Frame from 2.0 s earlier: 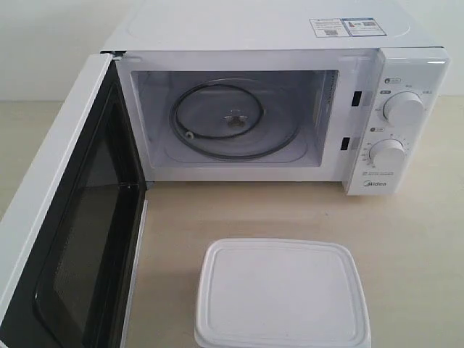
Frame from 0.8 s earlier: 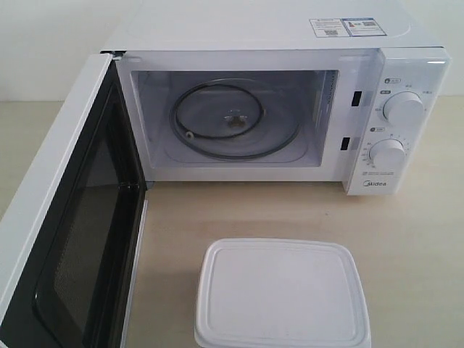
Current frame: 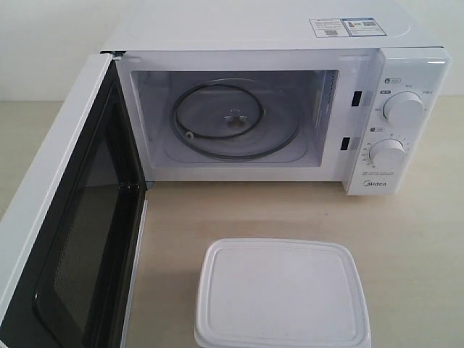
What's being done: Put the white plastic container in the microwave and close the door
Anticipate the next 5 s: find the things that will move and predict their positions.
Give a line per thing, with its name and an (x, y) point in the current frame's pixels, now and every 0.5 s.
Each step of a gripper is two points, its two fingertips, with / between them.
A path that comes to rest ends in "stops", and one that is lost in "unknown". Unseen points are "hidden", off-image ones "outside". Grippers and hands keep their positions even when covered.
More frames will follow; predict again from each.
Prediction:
robot's right gripper: outside outside outside outside outside (412, 173)/(412, 173) (317, 277)/(317, 277) outside outside outside outside

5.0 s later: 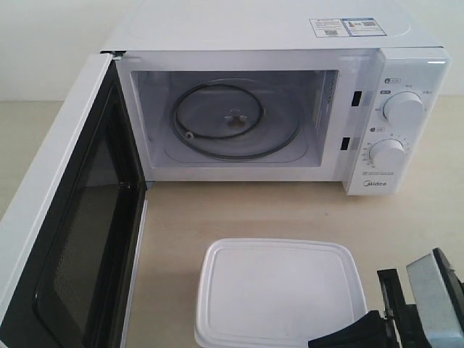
white plastic container: (282, 297) (282, 297) (282, 297) (282, 297) (262, 295) (255, 292) (255, 292) (248, 290) (241, 289) (227, 289) (221, 281)
robot's right gripper: outside (307, 321)/(307, 321) (330, 279)/(330, 279) (375, 278)/(375, 278) (333, 276)/(333, 276) (314, 229)/(314, 229) (327, 319)/(327, 319) (328, 331)/(328, 331) (318, 289)/(318, 289) (321, 325)/(321, 325) outside

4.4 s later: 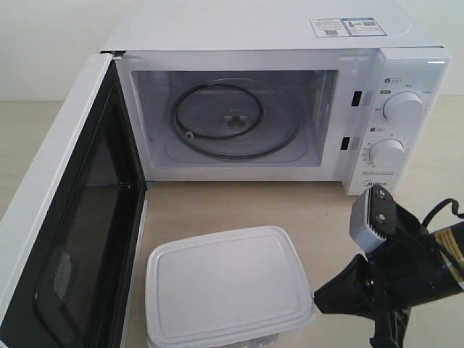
white plastic container: (228, 290) (222, 283) (216, 276) (203, 265) (193, 256) (192, 255) (192, 255) (192, 255) (190, 254) stops
microwave door: (75, 217) (75, 217) (75, 217) (74, 217) (66, 213) stops
robot's right gripper: (316, 302)/(316, 302) outside (291, 338)/(291, 338) (267, 255)/(267, 255) (260, 234)/(260, 234) (280, 233)/(280, 233) (275, 243)/(275, 243) (237, 248)/(250, 264) (237, 239)/(249, 257) (233, 231)/(246, 248) (230, 244)/(243, 261)

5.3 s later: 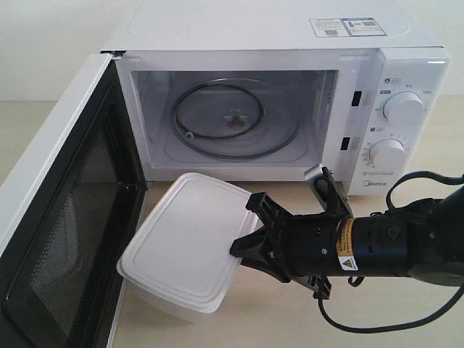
white plastic container: (188, 247) (188, 248) (202, 223) (208, 197) (222, 167) (247, 147) (239, 131) (232, 118) (226, 113) (220, 114) (213, 116)
robot's right gripper: (233, 248)/(238, 255) (233, 248)/(239, 254) (257, 217)/(262, 221) (256, 187)/(260, 192) (264, 168)/(267, 173) (290, 150)/(292, 156) (284, 145)/(286, 151) (260, 122)/(261, 128) (245, 114)/(247, 120) (245, 115)/(246, 121) (237, 119)/(239, 125)

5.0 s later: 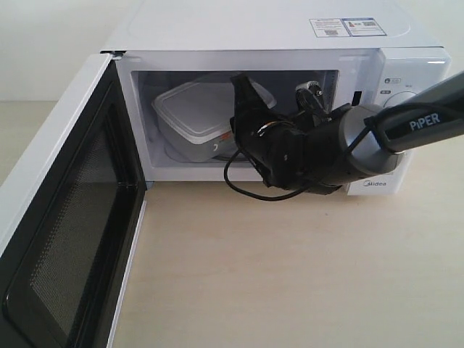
white plastic container: (213, 116) (211, 117) (210, 117) (210, 117) (210, 117) (210, 117) (210, 117) (210, 117) (219, 113) (223, 112) (226, 111)
robot's right gripper: (237, 119)/(239, 125) (231, 116)/(235, 126) (221, 113)/(234, 139) (214, 115)/(231, 139) (205, 118)/(226, 140) (154, 156)/(187, 158) (175, 179)/(175, 179) (182, 162)/(182, 162) (193, 143)/(193, 143) (197, 138)/(197, 138) (215, 170)/(215, 170)

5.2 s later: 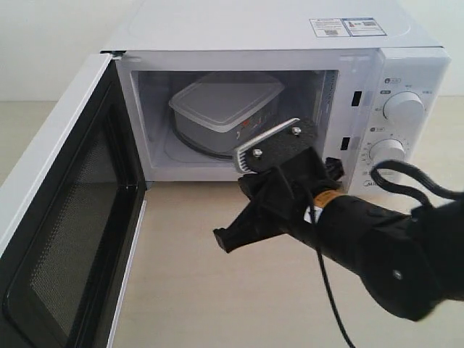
robot's right gripper: (241, 182)/(241, 182) (266, 178)/(266, 178) (221, 184)/(221, 184) (261, 154)/(261, 154) (290, 165)/(290, 165) (306, 130)/(307, 130) (306, 131)/(306, 131) (306, 131)/(306, 131) (300, 131)/(300, 131) (299, 130)/(299, 130) (318, 116)/(318, 116)

